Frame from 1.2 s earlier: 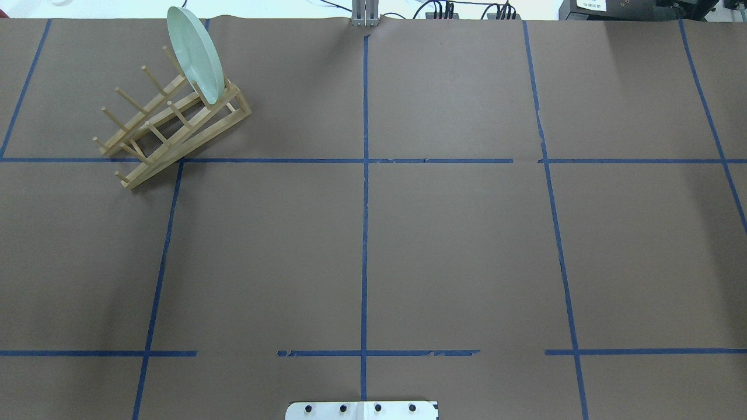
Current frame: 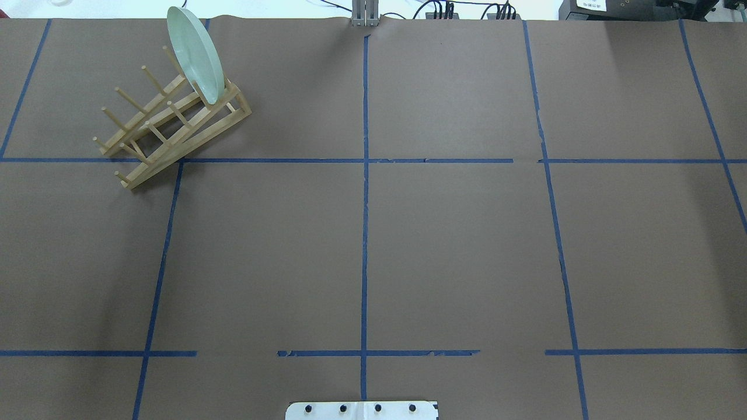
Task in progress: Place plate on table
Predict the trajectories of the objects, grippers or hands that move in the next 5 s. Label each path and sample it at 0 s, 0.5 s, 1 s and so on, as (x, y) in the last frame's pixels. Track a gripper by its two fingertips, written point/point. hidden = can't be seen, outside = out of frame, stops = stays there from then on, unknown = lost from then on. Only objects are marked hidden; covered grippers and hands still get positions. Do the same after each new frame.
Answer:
pale green plate: (195, 55) (195, 55) (195, 55) (195, 55) (195, 55) (195, 55) (190, 47) (180, 33) (215, 98) (256, 174) (263, 223)
robot's left gripper: outside outside (72, 59)/(99, 26) (139, 35)/outside (173, 39)/(190, 0) (192, 34)/(205, 7) (193, 17)/(193, 17) outside (234, 16)/(235, 15) (291, 143)/(292, 143) (303, 205)/(304, 205)

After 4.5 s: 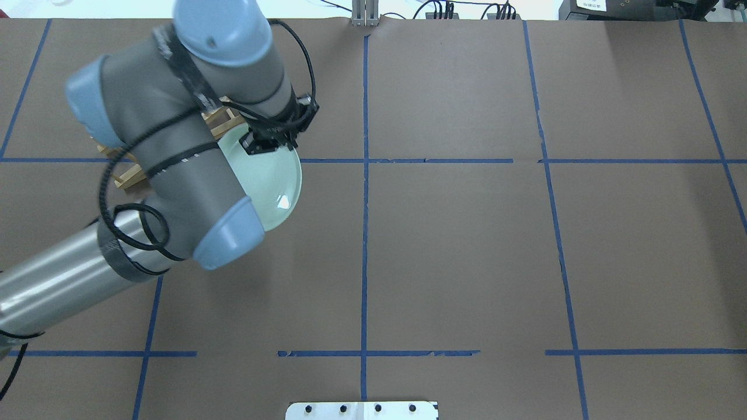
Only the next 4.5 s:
pale green plate: (258, 177) (263, 225) (266, 241) (268, 253) (270, 262) stops
robot's left gripper: (292, 149)/(293, 148) (303, 207)/(304, 206) (308, 232)/(310, 232) (292, 211)/(324, 203) (160, 96)/(215, 90) outside outside outside outside outside

